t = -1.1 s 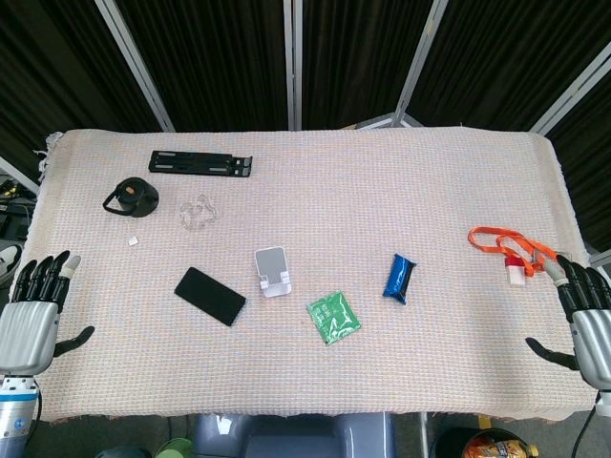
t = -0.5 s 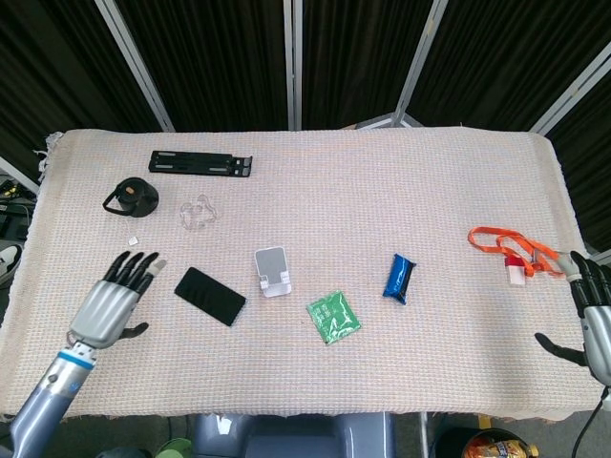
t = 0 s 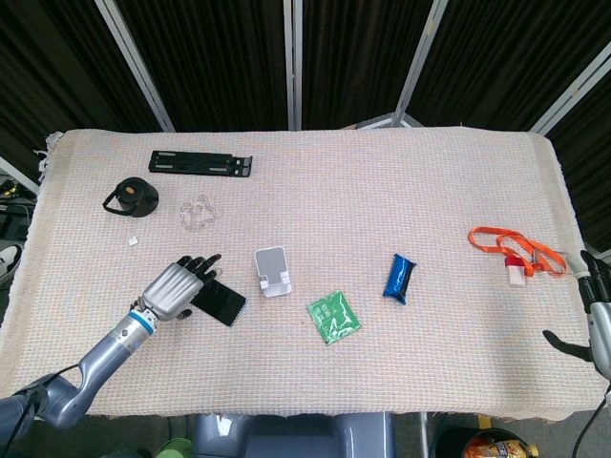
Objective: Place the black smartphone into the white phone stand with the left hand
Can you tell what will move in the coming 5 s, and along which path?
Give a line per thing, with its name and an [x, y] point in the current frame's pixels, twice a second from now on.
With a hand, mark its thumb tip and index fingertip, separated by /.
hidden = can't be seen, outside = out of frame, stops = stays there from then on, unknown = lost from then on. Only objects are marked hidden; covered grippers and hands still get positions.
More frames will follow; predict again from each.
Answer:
black smartphone: [210, 296] [209, 297] [207, 301] [200, 291] [200, 260] [244, 241] [253, 252] [256, 253] [261, 253] stops
left robot hand: [190, 312]/[221, 271] [193, 315]/[222, 279] [197, 318]/[222, 289] [188, 308]/[206, 283] [198, 281]/[221, 275] [237, 261]/[266, 254] [244, 269]/[275, 264] [248, 271]/[280, 267] [252, 271]/[284, 268] [254, 273]/[303, 258] [192, 286]/[216, 237]
right robot hand: [544, 332]/[569, 256] [545, 332]/[569, 256] [544, 332]/[569, 256] [542, 333]/[568, 257] [546, 332]/[574, 256] [556, 329]/[587, 254] [559, 327]/[592, 253] [558, 328]/[591, 254] stops
human hand: outside [74, 420]/[60, 402] [63, 435]/[48, 411] [45, 432]/[31, 408] [35, 420]/[33, 393] [32, 413]/[37, 391] [18, 438]/[20, 414] outside outside outside outside

